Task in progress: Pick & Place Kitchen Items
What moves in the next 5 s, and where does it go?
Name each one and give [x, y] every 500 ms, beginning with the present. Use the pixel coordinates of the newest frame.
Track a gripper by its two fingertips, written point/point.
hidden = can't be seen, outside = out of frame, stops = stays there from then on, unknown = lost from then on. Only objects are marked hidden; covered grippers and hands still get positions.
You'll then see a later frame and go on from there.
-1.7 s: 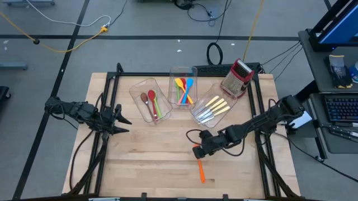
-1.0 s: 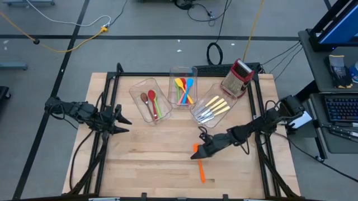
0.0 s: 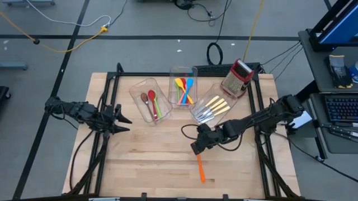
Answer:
robot's right gripper: [195, 148]/[200, 145] [192, 153]/[197, 150] [191, 155]/[197, 151] [191, 156]/[196, 152] [191, 154]/[196, 150] [195, 150]/[200, 146] [196, 151]/[200, 147] [195, 153]/[200, 149] [195, 153]/[200, 149] [200, 151]/[205, 147] [202, 148]/[205, 146]

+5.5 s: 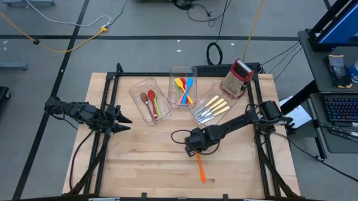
robot's right gripper: [204, 147]/[205, 147] [203, 146]/[203, 146] [200, 144]/[200, 144] [193, 150]/[199, 147] [192, 151]/[200, 146] [193, 155]/[202, 150] [199, 148]/[206, 145] [203, 148]/[207, 146] [202, 149]/[206, 147] [206, 147]/[210, 145] [208, 146]/[212, 144]

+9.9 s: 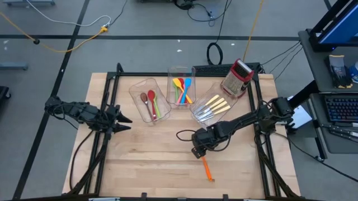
orange spoon: [205, 161] [205, 161] [205, 161] [204, 160] [204, 159] [204, 158] [202, 155] [201, 152] stops
robot's left gripper: [133, 123]/[131, 128] [133, 122]/[131, 128] [133, 123]/[131, 128] [133, 123]/[131, 128] [133, 123]/[131, 128] [133, 123]/[131, 128] [133, 123]/[132, 128] [133, 122]/[132, 127] [133, 115]/[131, 120] stops
robot's right gripper: [200, 153]/[207, 149] [198, 159]/[205, 154] [204, 151]/[211, 147] [206, 145]/[209, 144] [207, 145]/[207, 145] [202, 147]/[202, 146] [199, 145]/[199, 145] [197, 145]/[197, 145] [198, 145]/[198, 145] [196, 146]/[198, 144] [192, 146]/[198, 141]

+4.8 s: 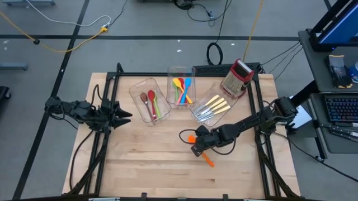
robot's left gripper: [133, 116]/[131, 121] [133, 116]/[131, 121] [133, 116]/[131, 121] [133, 116]/[131, 121] [133, 116]/[132, 121] [137, 119]/[136, 124] stops
robot's right gripper: [195, 145]/[200, 141] [193, 147]/[198, 142] [191, 149]/[195, 145] [189, 140]/[194, 135] [188, 144]/[193, 138] [192, 144]/[197, 137] [189, 143]/[193, 136] [191, 145]/[194, 138] stops

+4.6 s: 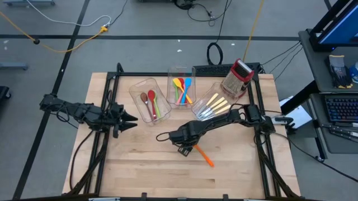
orange spoon: [201, 151] [201, 151] [201, 151] [201, 151] [203, 147] [198, 143] [189, 141] [179, 105] [184, 73] [183, 78] [184, 84]
robot's left gripper: [138, 120]/[138, 125] [138, 120]/[138, 125] [138, 120]/[138, 125] [138, 120]/[138, 125] [138, 119]/[138, 124] [138, 119]/[138, 124] [138, 119]/[138, 124] [138, 119]/[138, 124] [138, 111]/[139, 115] stops
robot's right gripper: [191, 145]/[195, 139] [192, 145]/[196, 139] [191, 143]/[196, 137] [196, 145]/[200, 139] [199, 143]/[201, 141] [194, 143]/[195, 143] [179, 134]/[179, 134] [173, 88]/[173, 88] [185, 57]/[185, 57] [182, 64]/[183, 64] [182, 72]/[182, 71]

